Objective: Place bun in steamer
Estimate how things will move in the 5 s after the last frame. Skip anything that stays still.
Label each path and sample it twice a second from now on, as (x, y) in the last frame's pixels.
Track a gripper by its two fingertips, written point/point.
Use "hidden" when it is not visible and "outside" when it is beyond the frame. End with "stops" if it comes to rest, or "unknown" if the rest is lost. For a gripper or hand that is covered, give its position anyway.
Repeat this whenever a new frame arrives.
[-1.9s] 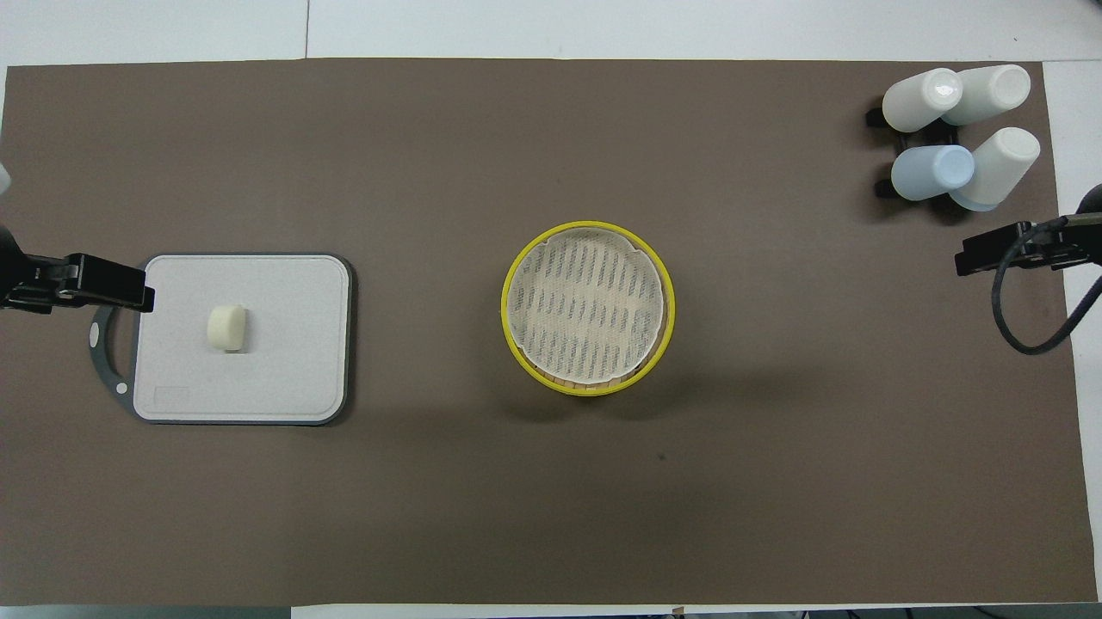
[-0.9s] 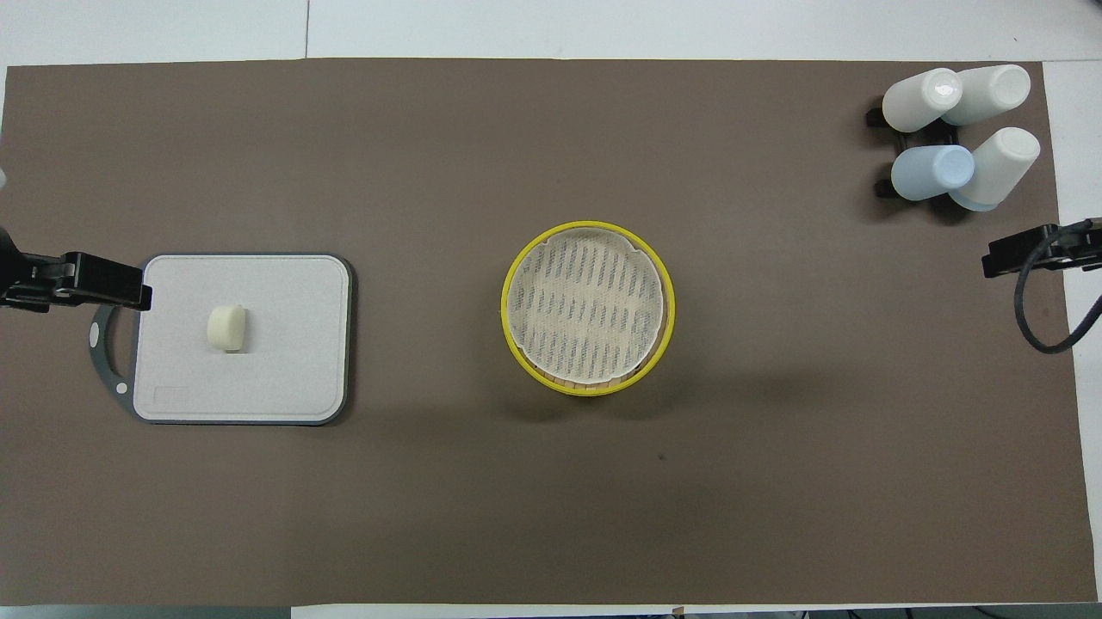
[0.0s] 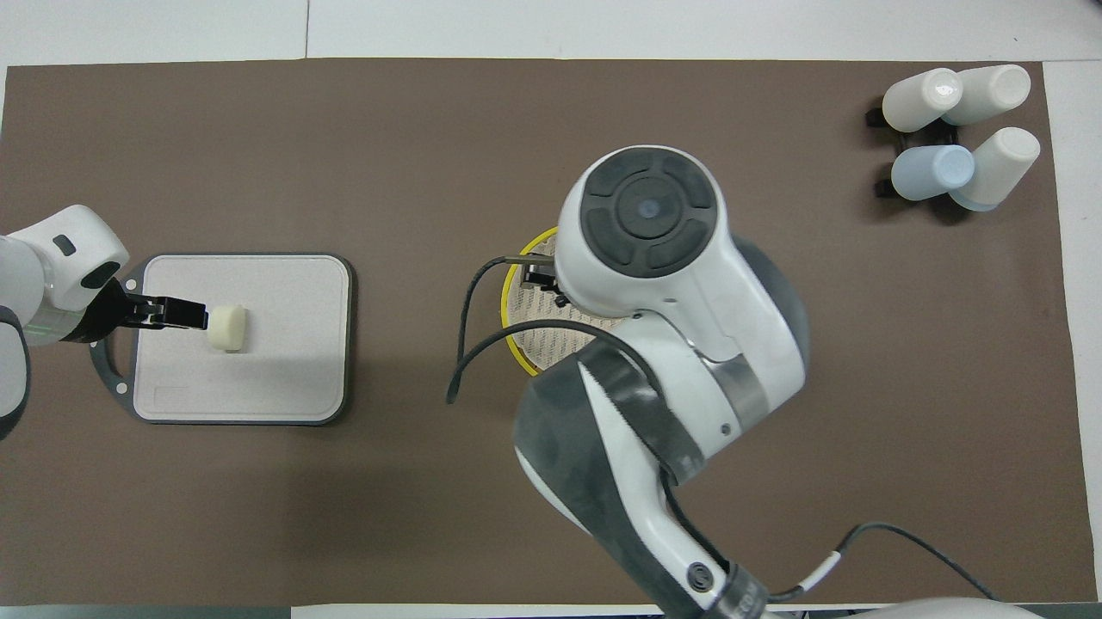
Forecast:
white bun: (227, 327) (227, 327) (227, 327) (227, 327) (230, 327) (236, 309) (324, 276) (451, 268) hidden hidden (572, 301)
robot's left gripper: (200, 318)/(130, 317) (236, 324)/(172, 323) (249, 324)/(188, 323) (260, 327)/(201, 325) (249, 327)/(220, 326) (239, 316)/(214, 316) (357, 260)/(329, 268) (527, 268)/(500, 277) (582, 299)/(558, 305) (587, 291)/(545, 303) (551, 272)/(490, 295)
robot's right gripper: (629, 293)/(551, 283) (545, 302)/(474, 293) (527, 322)/(458, 316) (522, 324)/(475, 320) (503, 310)/(497, 309) (602, 240)/(595, 241) (720, 211)/(713, 213) (725, 226)/(718, 227) (729, 230)/(722, 231) (732, 231)/(725, 232) (724, 227)/(717, 228)

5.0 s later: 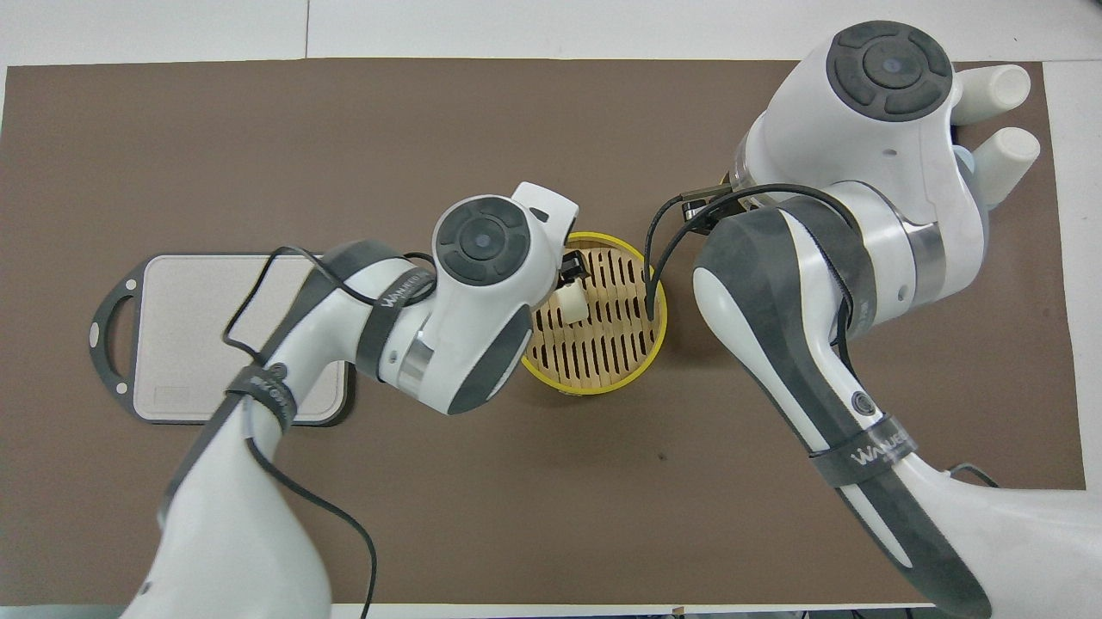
yellow-rimmed steamer lid: hidden hidden (582, 280) (580, 288) (582, 296) (588, 302) stops
robot's left gripper: (546, 270)/(484, 294) (353, 243)/(278, 272) (204, 273)/(114, 285) (129, 301)/(35, 307) (122, 309)/(26, 313) (129, 303)/(32, 306) stops
robot's right gripper: (723, 227)/(716, 228) (621, 255)/(614, 256) (491, 282)/(485, 282) (489, 286)/(483, 286) (500, 295)/(494, 295) (506, 303)/(500, 304) (507, 308)/(501, 308) (513, 309)/(497, 310) (593, 256)/(519, 259) (785, 177)/(704, 192) (957, 210)/(864, 227)

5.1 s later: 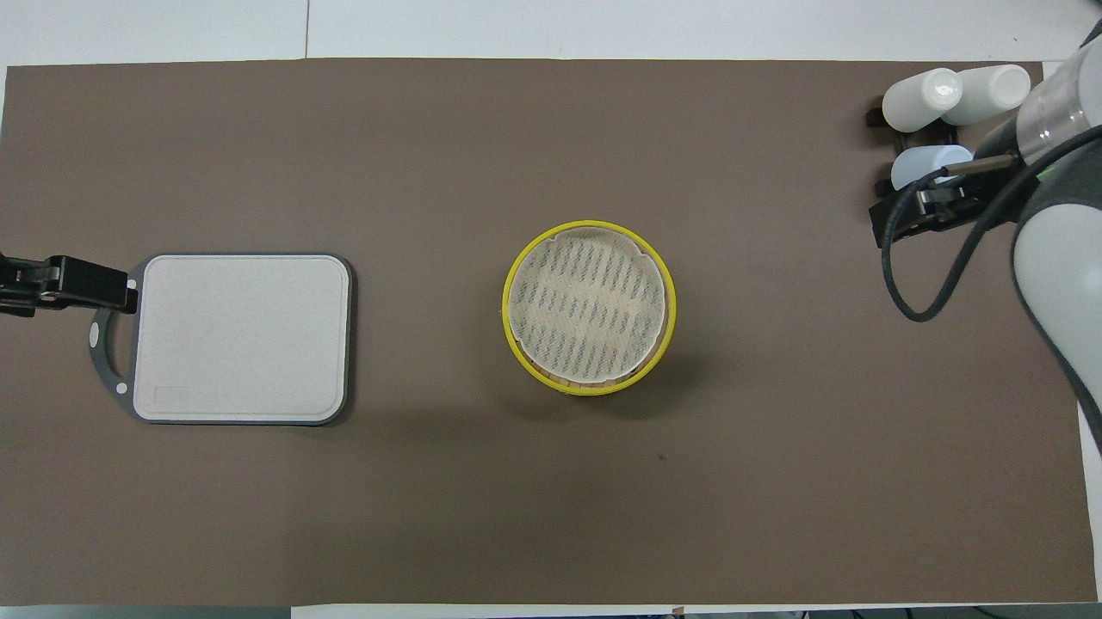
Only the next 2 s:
robot's right gripper: (976, 221)/(881, 236) (1045, 288)/(949, 297) (1093, 281)/(995, 286) stops

